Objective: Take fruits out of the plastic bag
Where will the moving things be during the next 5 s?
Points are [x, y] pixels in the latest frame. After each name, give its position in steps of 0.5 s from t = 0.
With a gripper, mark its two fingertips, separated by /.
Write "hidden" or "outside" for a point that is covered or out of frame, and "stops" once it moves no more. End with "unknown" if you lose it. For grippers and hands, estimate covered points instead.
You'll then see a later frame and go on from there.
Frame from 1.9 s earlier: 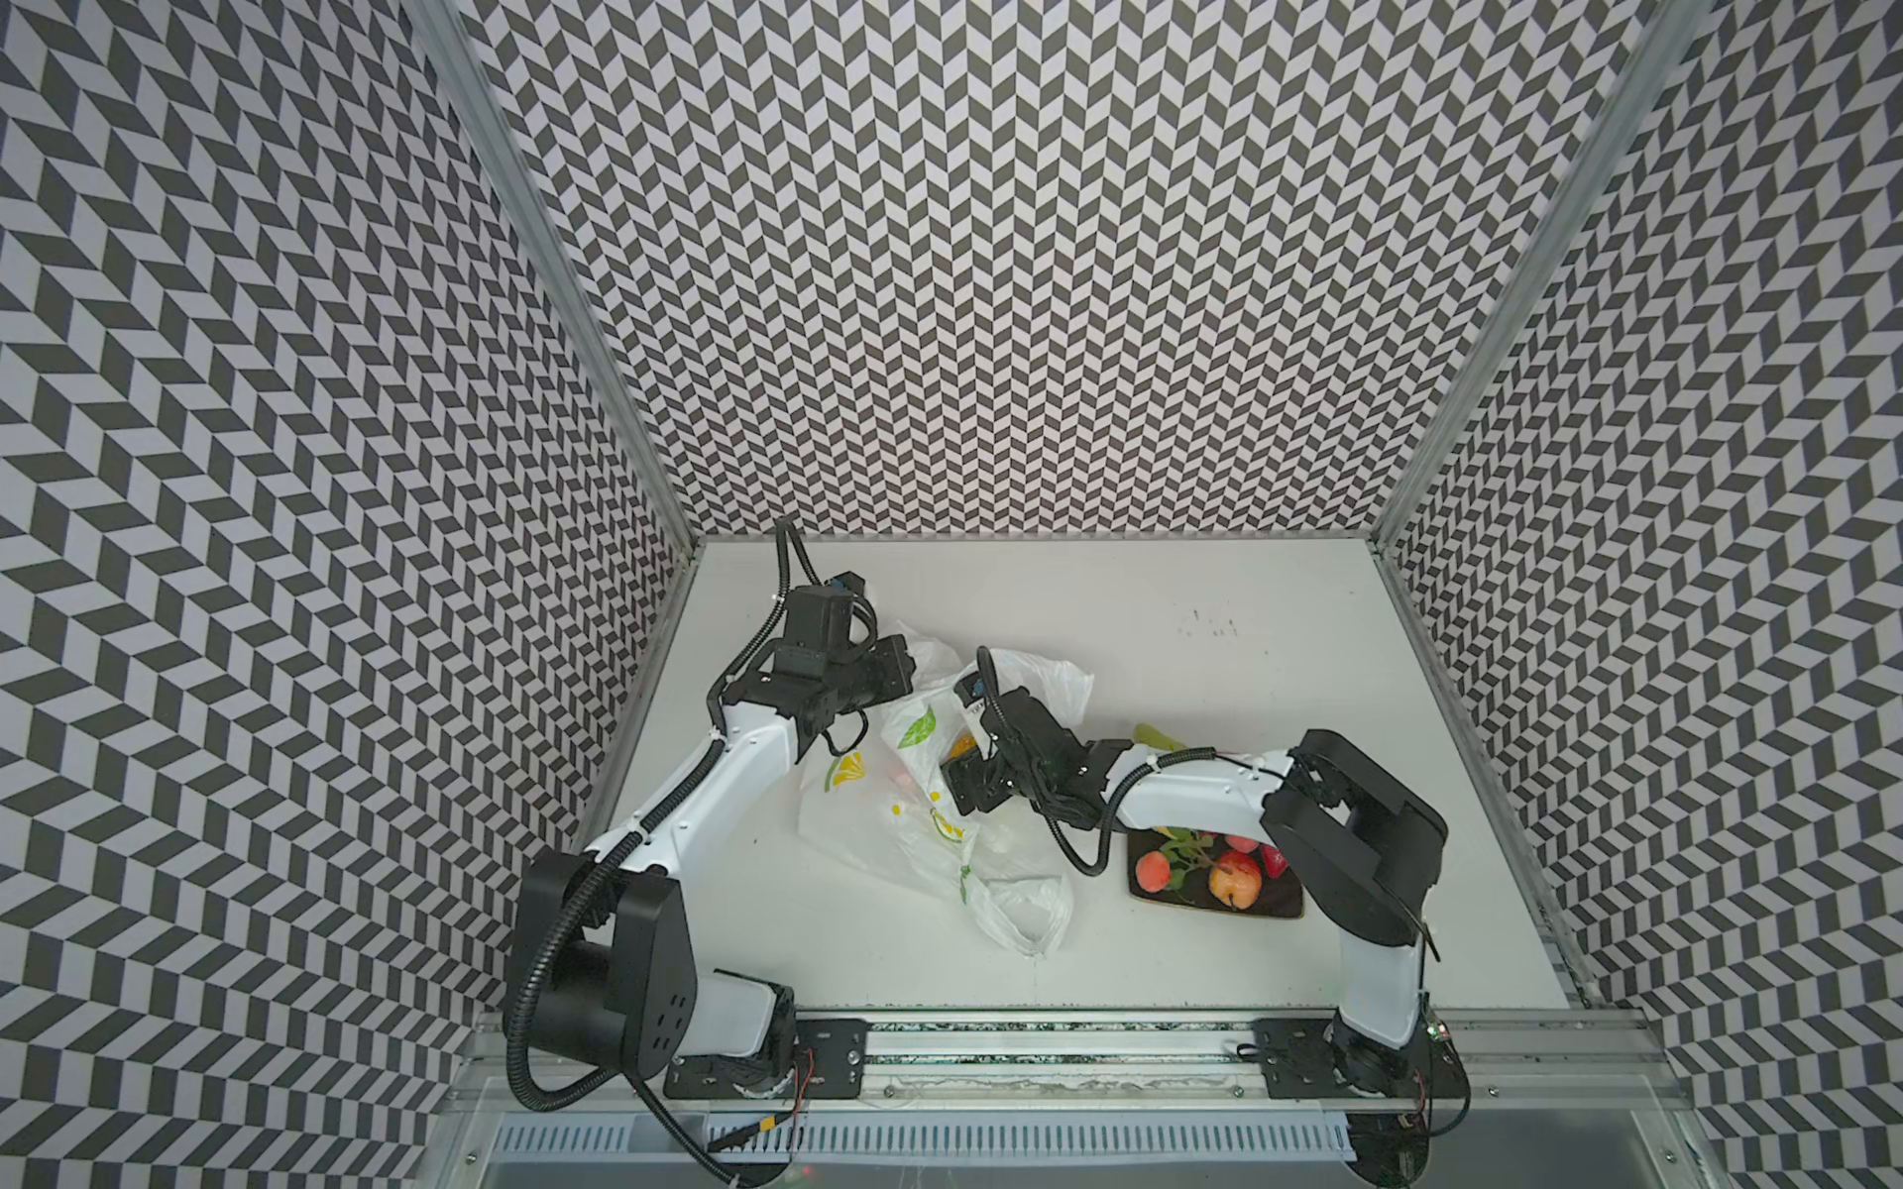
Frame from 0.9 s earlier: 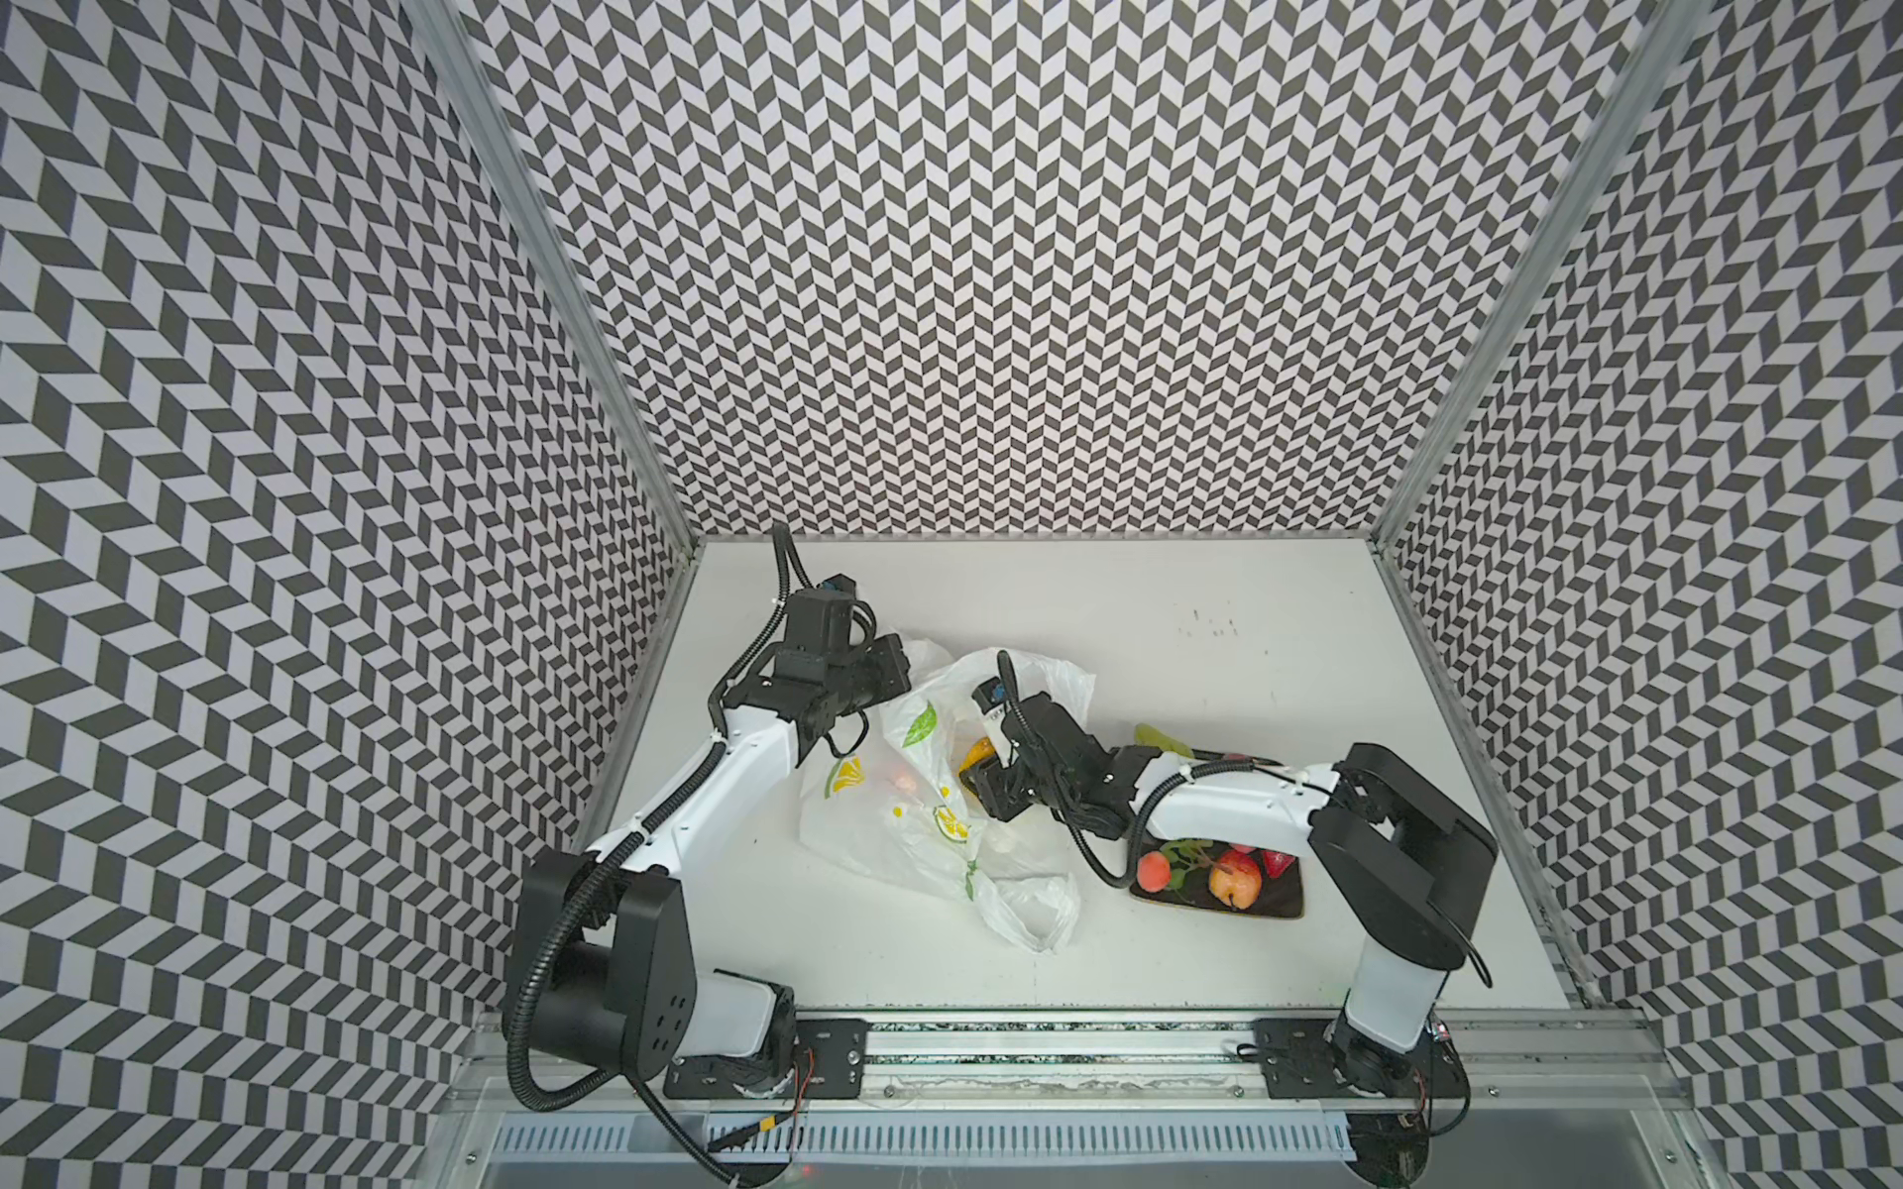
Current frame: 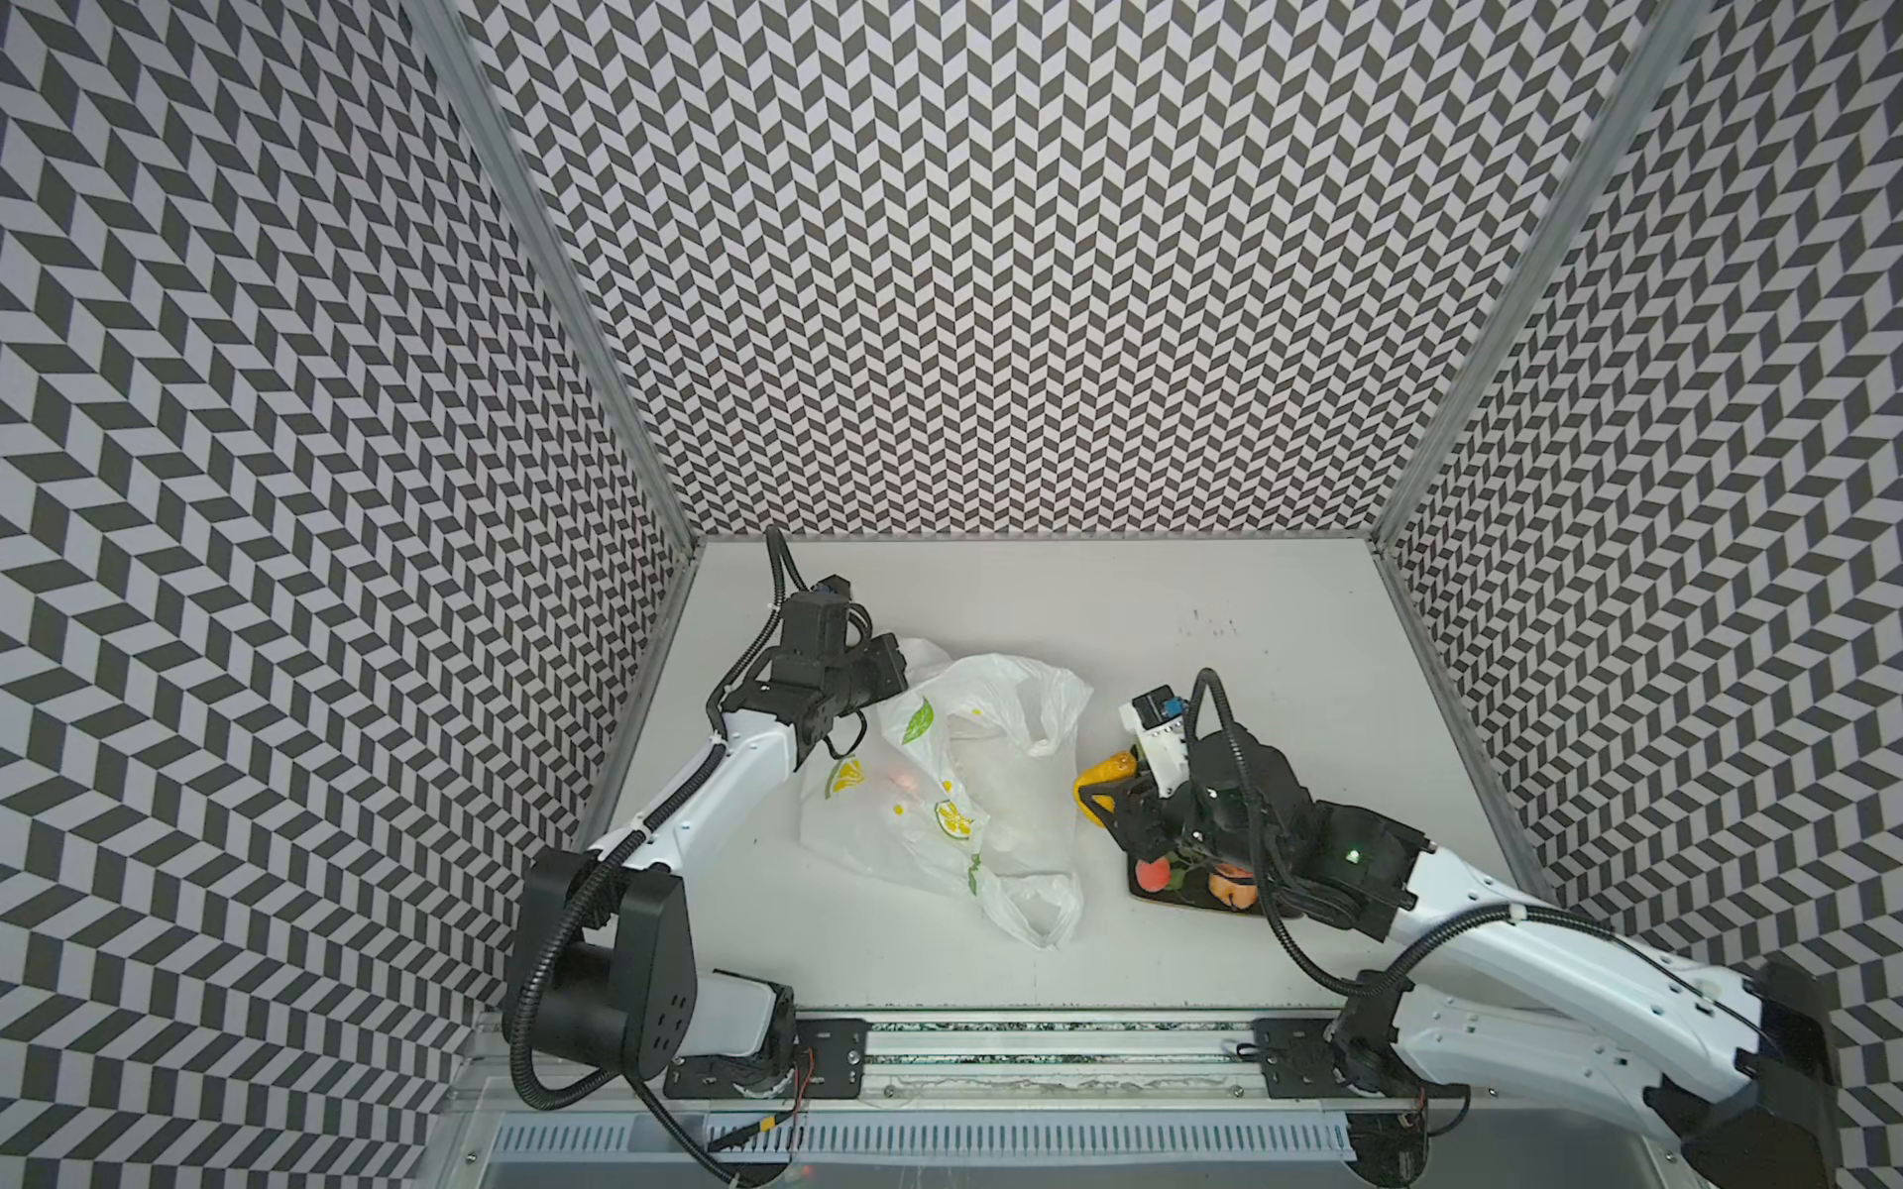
white plastic bag with lemon print: [946, 785] [946, 785] [946, 785] [946, 785] [946, 785] [946, 785] [946, 785] [961, 788] [976, 789] stops
yellow-orange pear: [1109, 782] [1240, 788] [1247, 832] stops
robot's left gripper: [904, 661]/[905, 660] [904, 660]/[905, 659] [904, 660]/[906, 660] [905, 661]/[907, 660] [905, 661]/[907, 660] [906, 661]/[908, 660] [915, 661]/[916, 660] [960, 665]/[961, 664] [975, 657]/[976, 657] [982, 671]/[983, 671] [980, 681]/[981, 681]
robot's right gripper: [1085, 790]/[1116, 774] [1217, 781]/[1255, 788] [1233, 819]/[1270, 832] [1226, 818]/[1273, 837] [1234, 795]/[1294, 821] [1160, 732]/[1201, 724] [1012, 791]/[1039, 775] [982, 787]/[1009, 770] [962, 768]/[1002, 753] [980, 773]/[1024, 757] [975, 773]/[1019, 749]

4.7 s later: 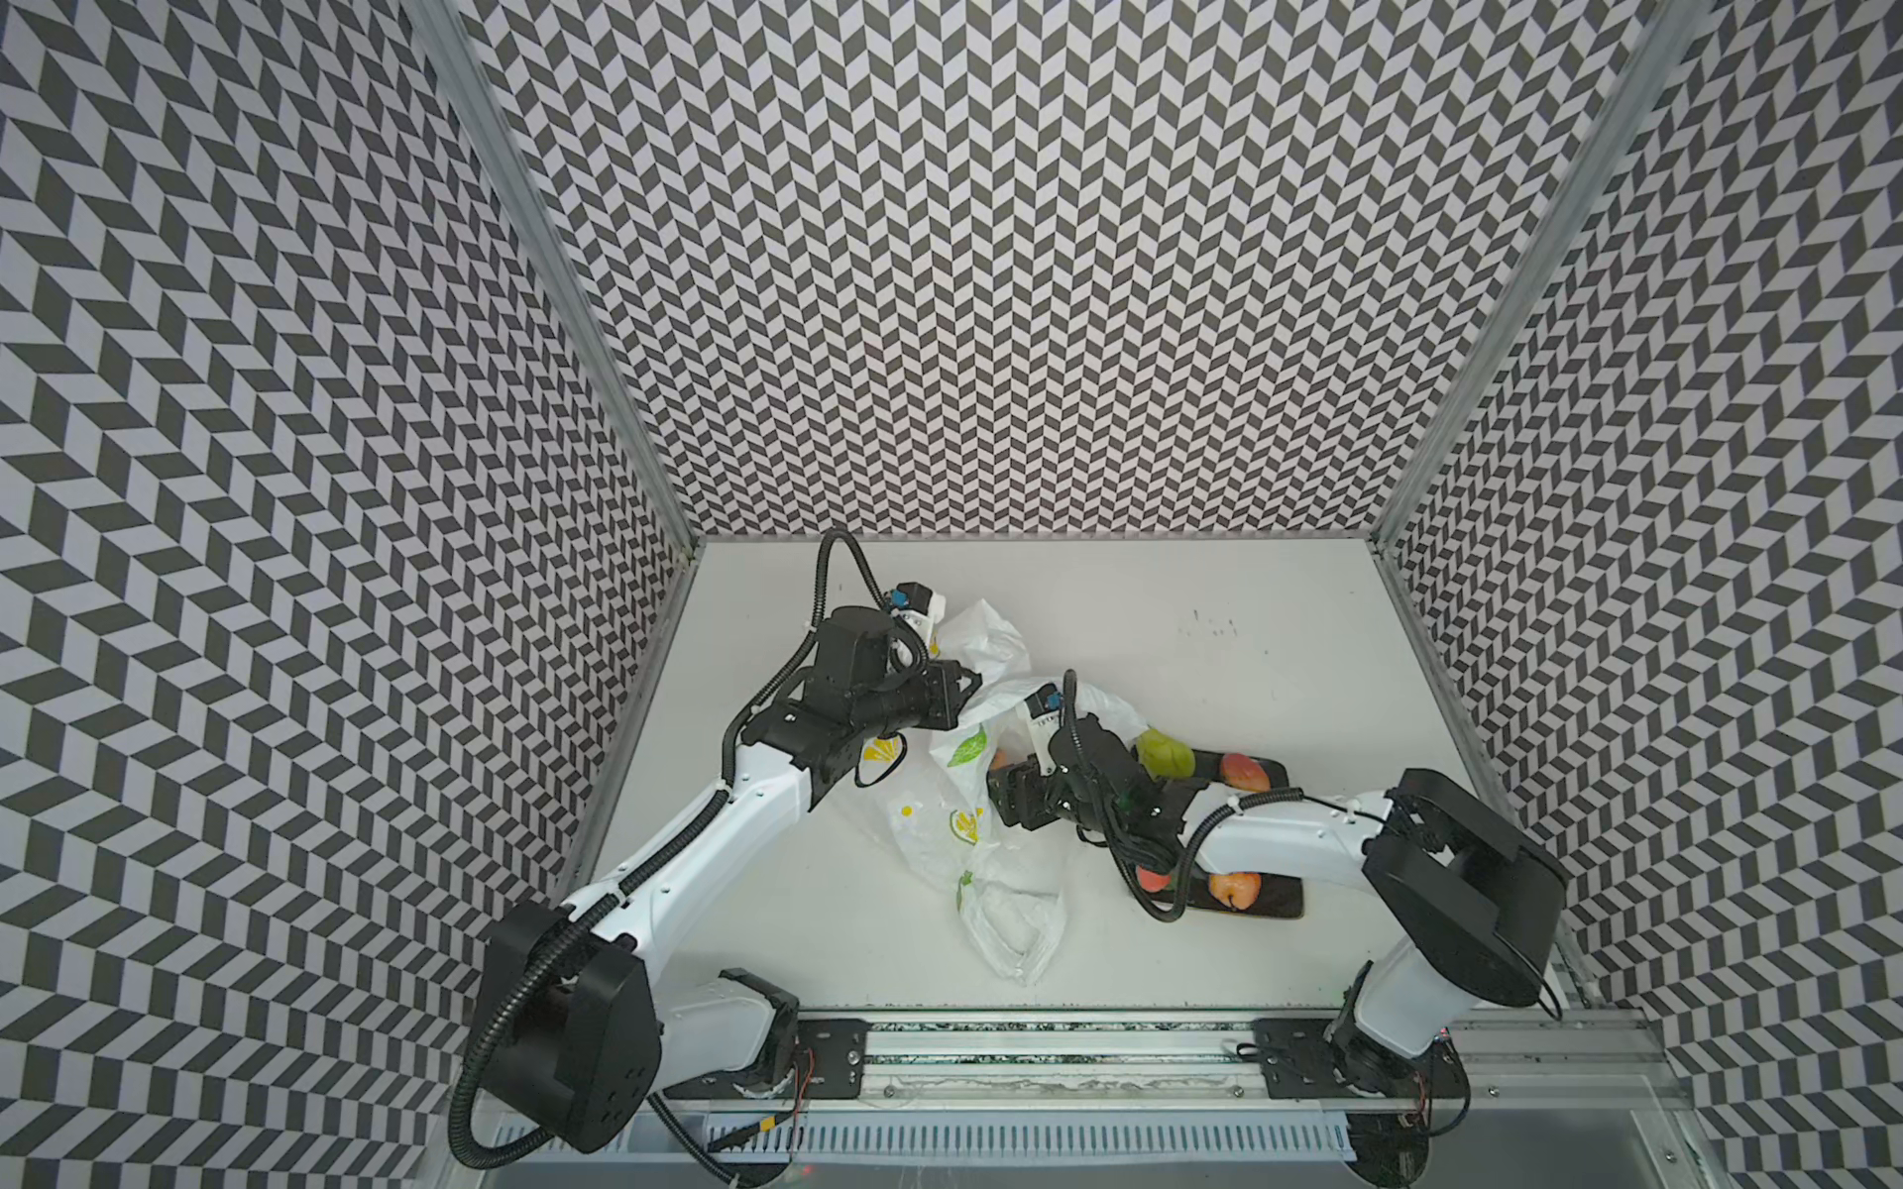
white plastic bag with lemon print: [993, 779] [981, 777] [969, 776] [961, 770] stops
pink-red peach: [1002, 764] hidden hidden [969, 755] [967, 752] [966, 752] [972, 760] [998, 782] [1055, 790] [1142, 767] [1185, 765]
robot's right gripper: [982, 777]/[1026, 762] [964, 768]/[1008, 743] [953, 761]/[993, 738] [951, 778]/[989, 753] [941, 773]/[980, 739] [945, 772]/[970, 747] [955, 778]/[975, 756] [983, 804]/[1004, 781] [1039, 822]/[1061, 799] [1125, 802]/[1156, 791] [1175, 784]/[1209, 779]

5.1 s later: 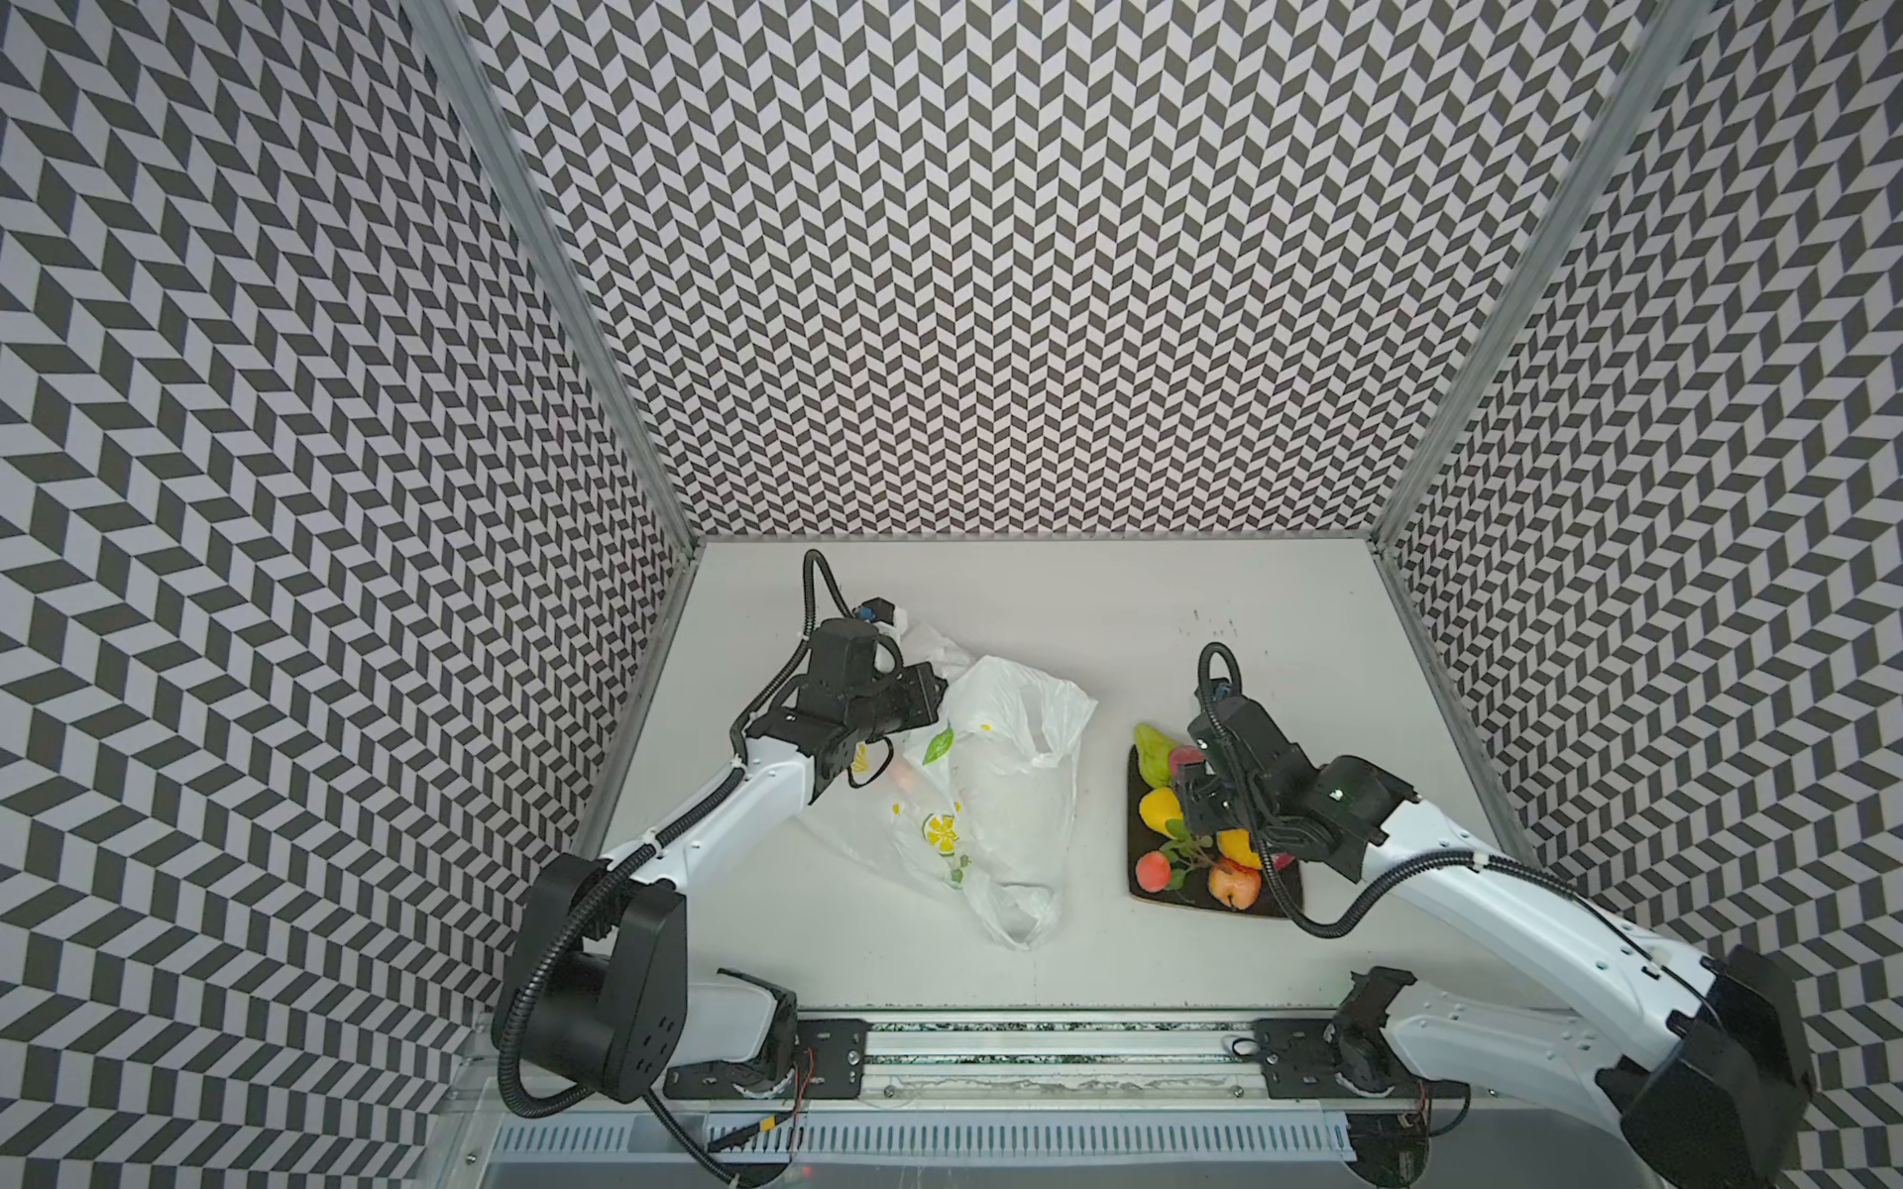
robot's left gripper: [947, 686]/[948, 686] [946, 686]/[948, 685] [946, 686]/[948, 685] [945, 685]/[947, 685] [944, 684]/[945, 684] [945, 685]/[946, 684] [937, 690]/[959, 685] [897, 652]/[955, 638] [892, 756]/[951, 739] [925, 772]/[937, 768] [887, 772]/[889, 772]
robot's right gripper: [1179, 785]/[1213, 780] [1177, 795]/[1211, 790] [1176, 797]/[1210, 793] [1172, 797]/[1221, 791] [1168, 787]/[1227, 781] [1068, 792]/[1104, 764] [1001, 811]/[1024, 785] [963, 798]/[985, 773] [946, 795]/[967, 769] [944, 797]/[965, 772] [957, 796]/[981, 776]

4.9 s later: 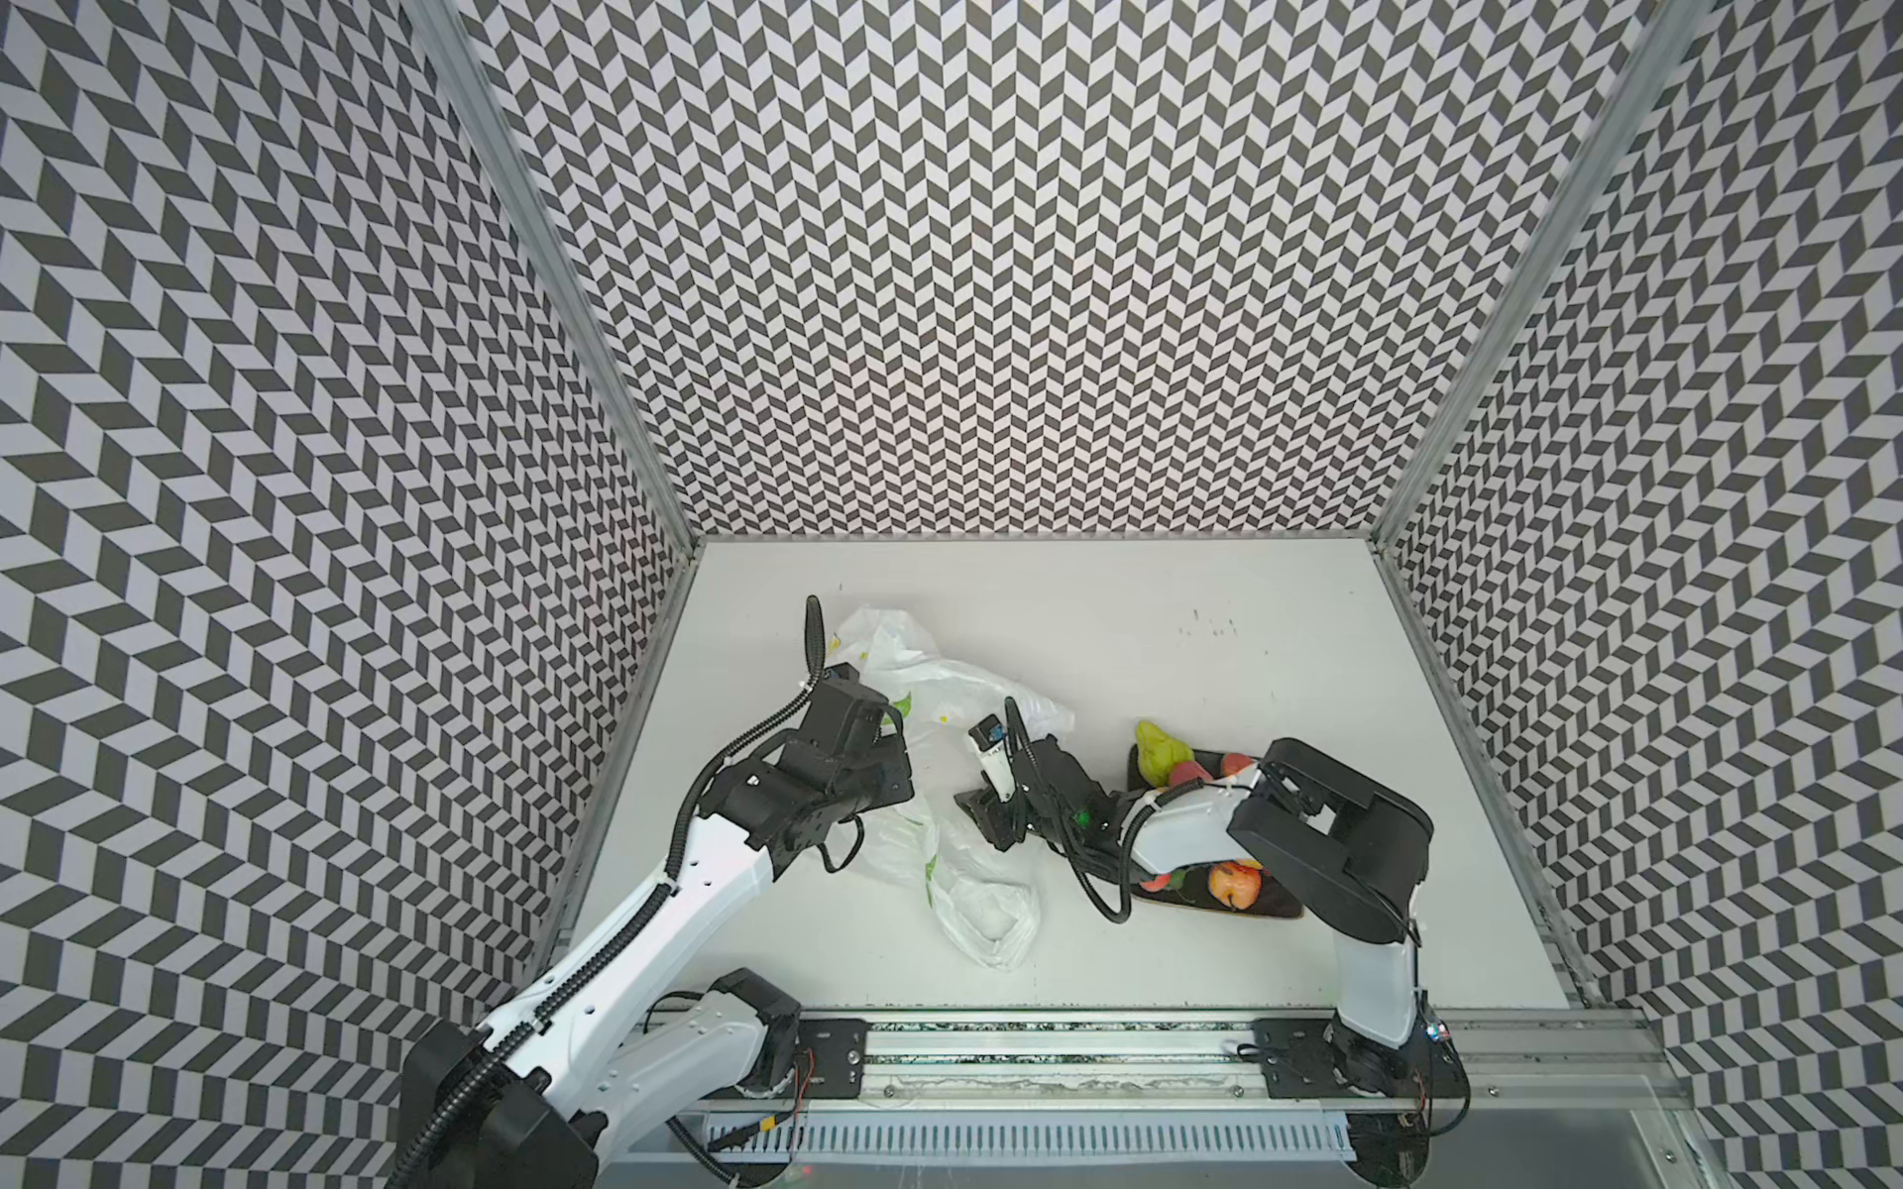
white plastic bag with lemon print: [937, 779] [927, 774] [937, 765] [956, 752] [968, 742] [966, 740] [972, 754] [964, 784] stops
robot's left gripper: [894, 766]/[896, 765] [835, 742]/[892, 724] [709, 752]/[768, 698] [773, 738]/[808, 704] [865, 688]/[866, 688] [879, 653]/[881, 652] [879, 678]/[881, 677] [894, 698]/[895, 697] stops
robot's right gripper: [956, 798]/[980, 778] [961, 798]/[985, 778] [956, 804]/[980, 782] [939, 794]/[962, 771] [948, 793]/[972, 770] [994, 807]/[1031, 775] [1010, 816]/[1049, 786] [919, 781]/[955, 745] [965, 835]/[993, 793] [1001, 864]/[1006, 807] [991, 864]/[977, 809]

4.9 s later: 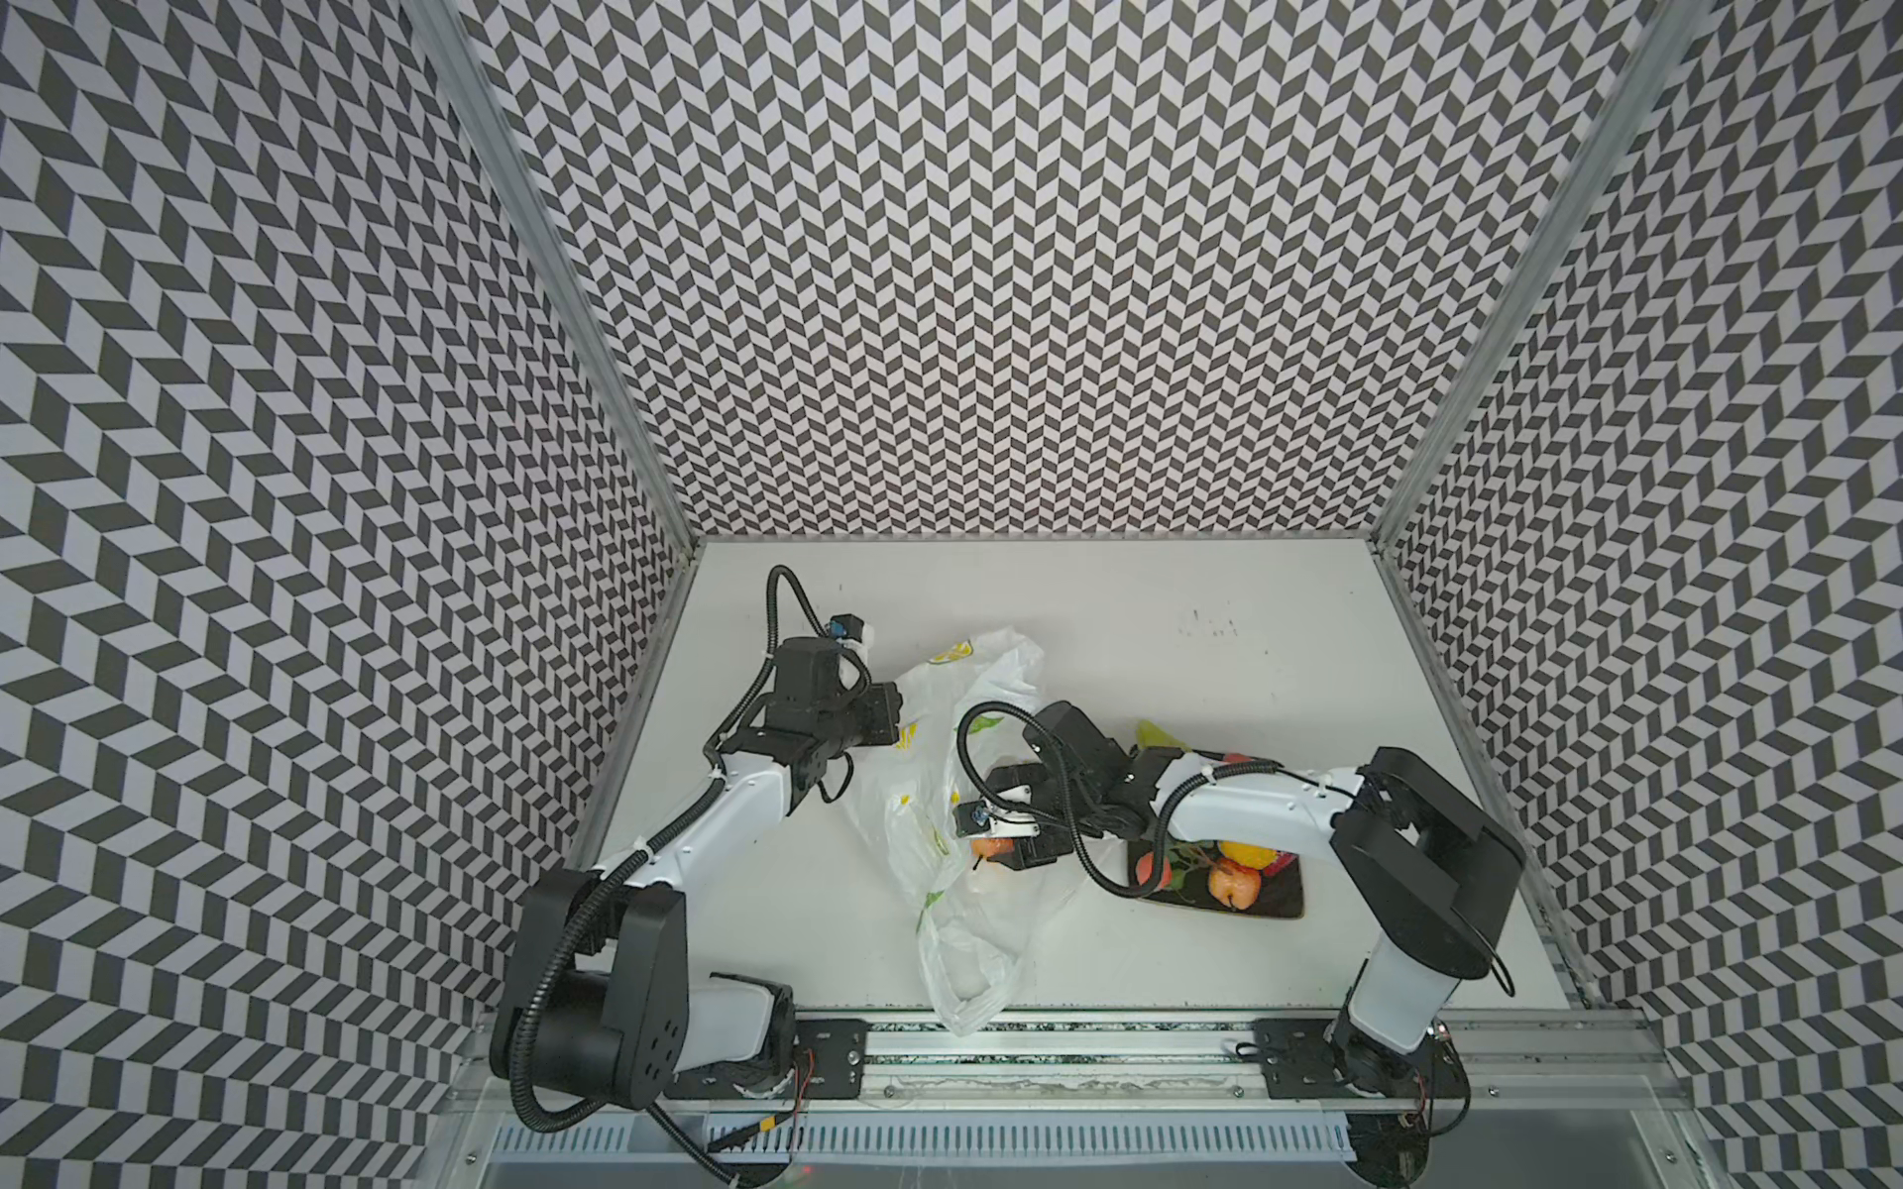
white plastic bag with lemon print: [960, 800] [955, 758] [961, 742] stops
red-orange pear with stem: [993, 844] [1026, 847] [1083, 779] [1157, 739] [1229, 728] [1244, 745] [1265, 752] [1293, 752] [1302, 759] [1288, 772] [1281, 773]
robot's left gripper: [902, 699]/[903, 699] [903, 698]/[905, 698] [902, 692]/[904, 692] [876, 675]/[877, 675] [878, 647]/[880, 647] [842, 586]/[908, 582] [806, 556]/[880, 550] [911, 663]/[980, 665] [933, 682]/[1002, 684] stops
robot's right gripper: [988, 858]/[976, 803] [997, 874]/[983, 822] [991, 857]/[983, 822] [1001, 863]/[995, 825] [1056, 796]/[1075, 767] [1202, 708]/[1234, 710] [1223, 733]/[1254, 740] [1244, 741]/[1276, 751] [1282, 724]/[1312, 739] [1275, 743]/[1304, 759] [1261, 744]/[1301, 767]

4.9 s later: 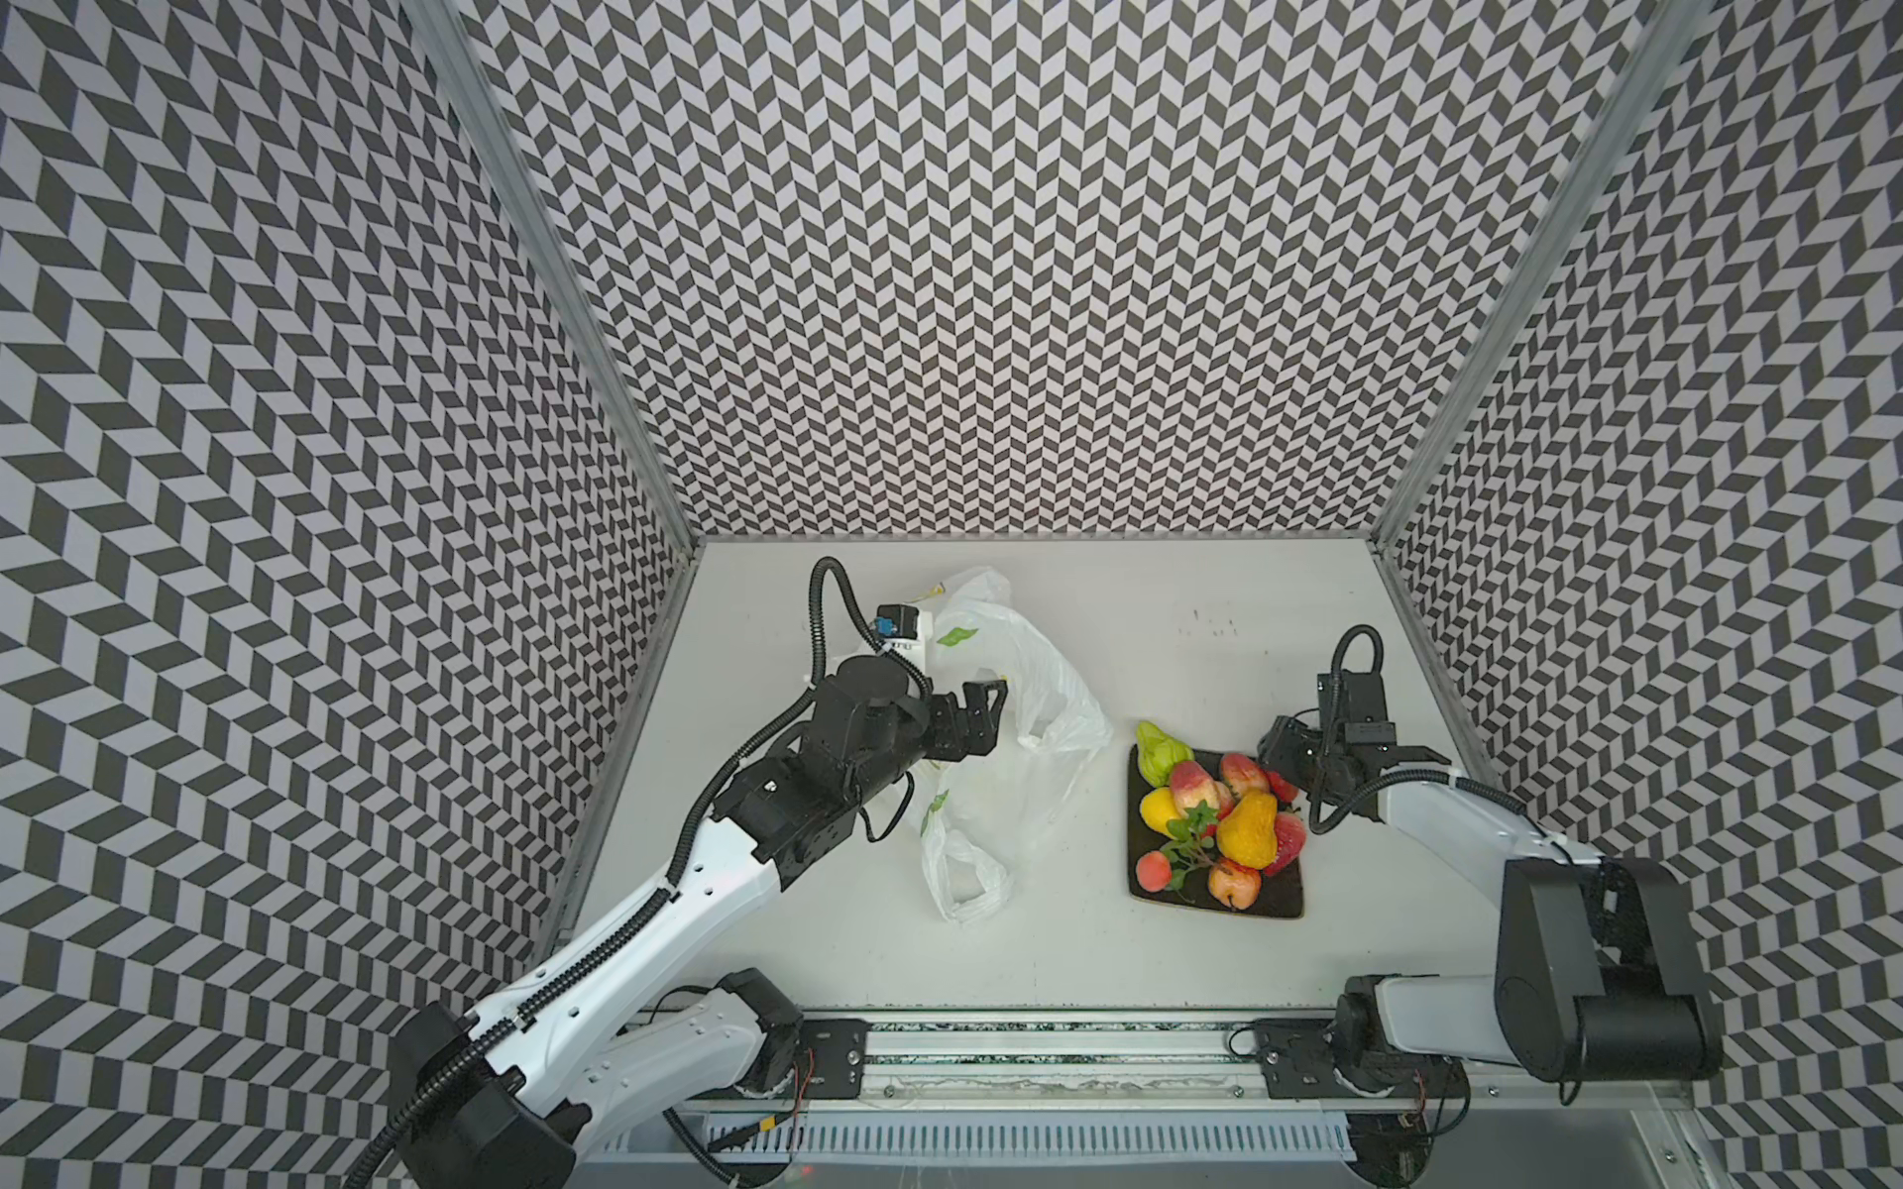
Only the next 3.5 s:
robot's left gripper: [935, 683]/[1005, 685] [933, 681]/[1003, 682] [926, 678]/[997, 679] [743, 706]/[822, 673] [677, 763]/[753, 726] [714, 731]/[791, 709] [737, 716]/[814, 704] [742, 685]/[817, 671]
robot's right gripper: [1263, 744]/[1300, 766] [1269, 735]/[1310, 760] [1275, 727]/[1322, 755] [1329, 669]/[1382, 682] [1313, 690]/[1367, 696] [1304, 696]/[1355, 701] [1288, 701]/[1336, 702] [1273, 728]/[1319, 728]

